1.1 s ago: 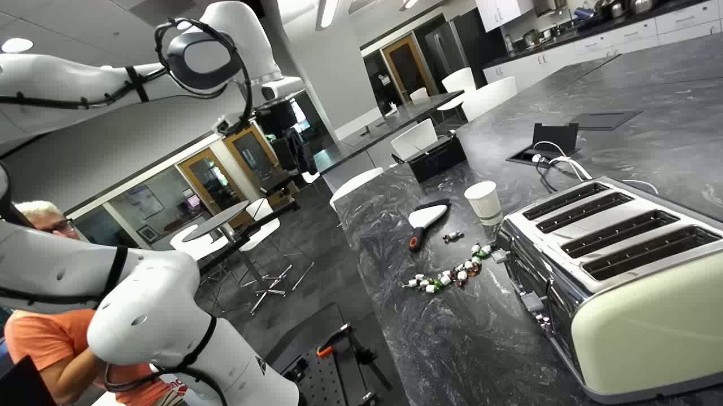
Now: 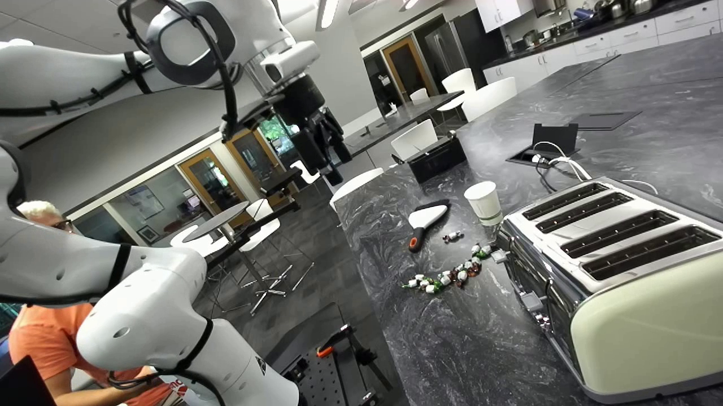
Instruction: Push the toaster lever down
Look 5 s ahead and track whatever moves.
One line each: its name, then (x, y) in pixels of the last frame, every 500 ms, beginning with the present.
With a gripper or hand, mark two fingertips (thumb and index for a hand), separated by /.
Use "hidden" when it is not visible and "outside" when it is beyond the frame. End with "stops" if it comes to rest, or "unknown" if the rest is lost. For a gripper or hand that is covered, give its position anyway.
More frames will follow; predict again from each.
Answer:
grey toaster lever: (532, 302) (532, 302) (532, 302) (532, 302) (532, 302) (532, 303) (532, 303) (535, 310) (541, 326) stops
human hand: (151, 373)/(172, 382) (168, 390)/(184, 396) (163, 380)/(181, 386) (131, 359)/(149, 364) (136, 362)/(154, 367) (137, 366)/(156, 370) (137, 372)/(156, 373) (141, 377)/(160, 377) (140, 388)/(160, 383) (123, 374)/(141, 372) (101, 351)/(117, 354)
gripper: (341, 181)/(349, 161) (412, 227)/(416, 194) (479, 282)/(474, 243) (483, 287)/(478, 251) (499, 286)/(496, 273) (521, 289)/(521, 289) (531, 296)/(530, 295) (536, 306)/(536, 306) (542, 320)/(542, 320) (544, 326)/(544, 326) (545, 318)/(545, 318)

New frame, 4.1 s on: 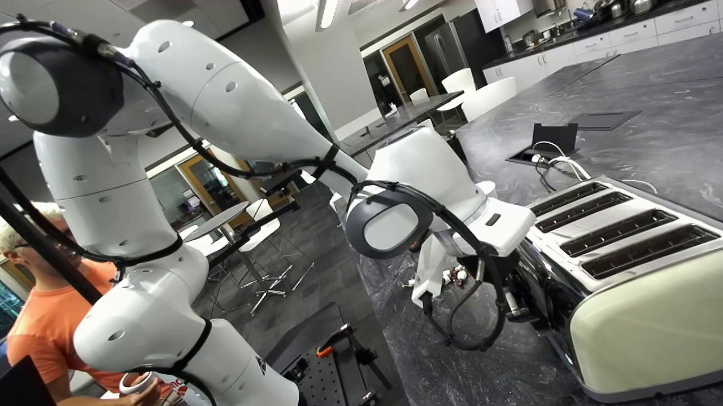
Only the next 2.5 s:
human hand: (139, 391)/(159, 385) (117, 368)/(135, 367) (95, 345)/(110, 349) (75, 323)/(87, 332) (78, 321)/(89, 330) (80, 319)/(90, 328)
gripper: (544, 325)/(544, 324) (545, 326)/(544, 326) (547, 312)/(546, 311) (542, 278)/(542, 278) (508, 246)/(508, 245) (471, 248)/(471, 248)

